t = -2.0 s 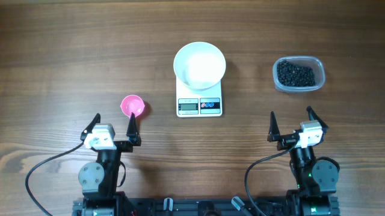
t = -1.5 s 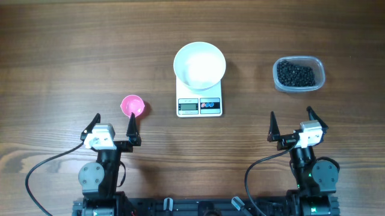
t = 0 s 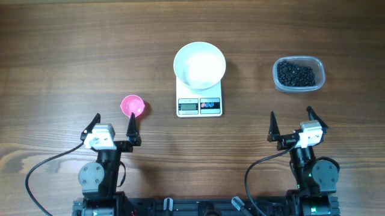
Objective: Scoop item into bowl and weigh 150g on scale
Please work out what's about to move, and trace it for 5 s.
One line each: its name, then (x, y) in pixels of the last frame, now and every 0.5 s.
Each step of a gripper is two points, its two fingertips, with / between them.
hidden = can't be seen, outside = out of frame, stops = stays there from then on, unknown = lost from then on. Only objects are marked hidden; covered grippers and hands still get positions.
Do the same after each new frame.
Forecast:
left gripper: (98, 113)/(133, 113) (98, 113)/(133, 113) (98, 113)/(133, 113) (112, 106)/(147, 116) (98, 109)/(139, 129) (117, 107)/(158, 118) (137, 104)/(178, 108) (128, 101)/(176, 93) (122, 101)/(170, 90) (122, 101)/(171, 91) (123, 107)/(172, 91)

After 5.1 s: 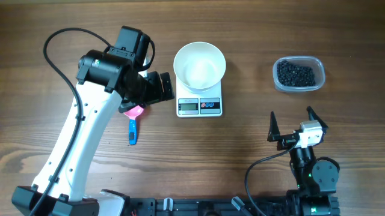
left gripper: (123, 108)/(173, 91) (125, 114)/(173, 97) (127, 115)/(173, 98) (128, 117)/(174, 101) (130, 118)/(175, 103) (131, 119)/(175, 104) stops

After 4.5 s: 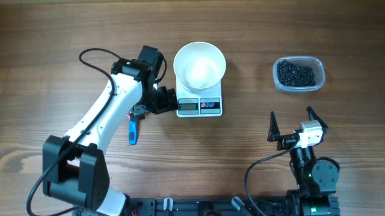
left gripper: (134, 118)/(176, 104) (134, 118)/(176, 104) (134, 118)/(176, 104) (134, 118)/(176, 104) (130, 118)/(172, 102) (120, 119)/(162, 102) (116, 127)/(157, 109) (111, 136)/(152, 116) (111, 136)/(150, 117) (120, 135)/(150, 120) (129, 128)/(148, 119)

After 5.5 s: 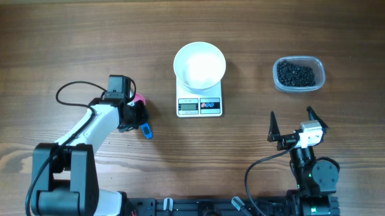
pink scoop with blue handle: (138, 111) (138, 109) (138, 104) (132, 100) (129, 97) (130, 98) (130, 98) (130, 98) (130, 97) (131, 92) (143, 67)
left gripper: (138, 122)/(146, 118) (141, 119)/(148, 116) (142, 115)/(148, 111) (137, 112)/(143, 108) (135, 109)/(141, 105) (135, 109)/(141, 106) (135, 109)/(141, 106) (135, 109)/(141, 105) (135, 108)/(141, 105) (137, 102)/(143, 100) (151, 75)/(157, 77)
right gripper: (273, 112)/(309, 107) (273, 112)/(309, 107) (273, 112)/(309, 107) (273, 112)/(309, 107) (273, 112)/(309, 107) (273, 112)/(309, 107) (273, 112)/(309, 107) (273, 112)/(309, 107) (273, 112)/(309, 107) (269, 114)/(303, 108) (260, 118)/(278, 108)

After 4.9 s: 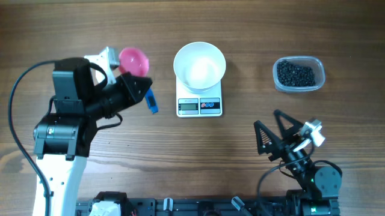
pink scoop with blue handle: (138, 73) (162, 46) (193, 33) (218, 39) (220, 39) (222, 40) (222, 40) (222, 40) (231, 41) (247, 43) (263, 49)
left gripper: (146, 80)/(152, 82) (171, 55)/(178, 57) (205, 38)/(211, 40) (229, 43)/(235, 46) (232, 43)/(239, 46) (235, 43)/(241, 46) (235, 43)/(241, 46) (235, 43)/(241, 46) (228, 55)/(238, 58) (218, 76)/(235, 78) (186, 97)/(208, 98)
right gripper: (256, 122)/(277, 111) (276, 103)/(285, 98) (242, 88)/(250, 77) (232, 82)/(241, 72) (235, 77)/(242, 67) (237, 73)/(243, 64) (238, 70)/(243, 62) (239, 67)/(243, 61) (246, 65)/(250, 60) (258, 64)/(263, 60) (271, 68)/(276, 64)

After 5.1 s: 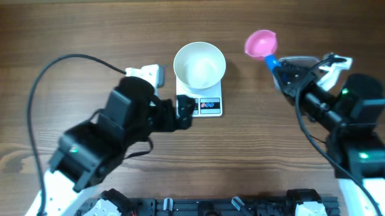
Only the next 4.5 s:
pink scoop with blue handle: (266, 52) (307, 62) (314, 43) (321, 31) (330, 15) (329, 17) (328, 17) stops
left gripper: (171, 102)/(194, 102) (160, 100)/(181, 101) (158, 96)/(168, 98) (183, 88)/(190, 89) (199, 95)/(206, 95) (204, 101)/(209, 100) (206, 103)/(211, 102) (208, 105)/(213, 104) stops
right gripper: (274, 70)/(280, 65) (309, 80)/(315, 76) (312, 54)/(318, 51) (318, 42)/(324, 39) (326, 26)/(332, 24) (325, 29)/(332, 27) stops

